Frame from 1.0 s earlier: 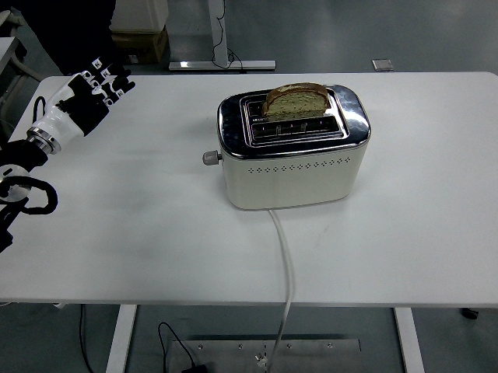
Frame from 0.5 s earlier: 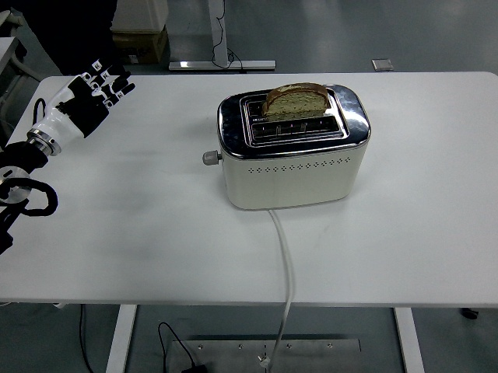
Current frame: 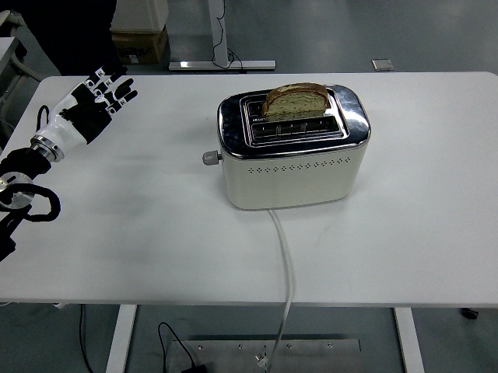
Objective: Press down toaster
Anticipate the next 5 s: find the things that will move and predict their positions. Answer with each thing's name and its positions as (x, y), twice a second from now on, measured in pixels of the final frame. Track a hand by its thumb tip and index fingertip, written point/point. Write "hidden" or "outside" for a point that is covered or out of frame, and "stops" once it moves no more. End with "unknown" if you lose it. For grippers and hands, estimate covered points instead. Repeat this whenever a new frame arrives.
bread slice: (296, 106) (296, 106) (296, 106) (296, 106) (296, 106) (296, 106) (296, 106) (296, 106) (296, 106) (295, 109) (295, 116)
gray toaster lever: (211, 158) (211, 158) (211, 158) (211, 158) (211, 158) (211, 158) (211, 158) (211, 158) (211, 158) (212, 161) (214, 168)
black and white robot hand: (137, 92)/(132, 80) (137, 92)/(132, 80) (139, 89)/(135, 75) (142, 129)/(152, 76) (134, 176)/(159, 110) (144, 184)/(177, 120) (152, 200)/(192, 138) (161, 207)/(201, 146) (164, 212)/(205, 153) (167, 218)/(207, 160) (170, 224)/(207, 166)

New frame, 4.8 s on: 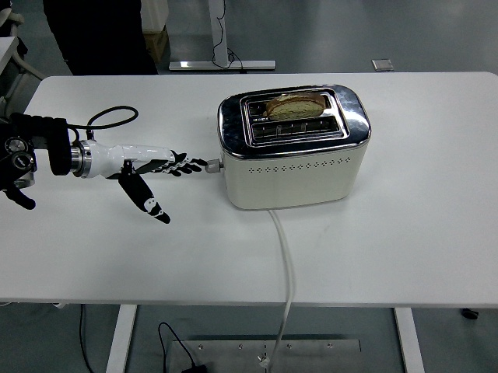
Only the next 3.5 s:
black and white robot hand: (169, 221)/(207, 164) (171, 226)/(208, 169) (157, 222)/(188, 166) (139, 199)/(162, 144) (111, 102)/(110, 50) (117, 64)/(96, 28) (117, 72)/(96, 39) (118, 80)/(96, 51)

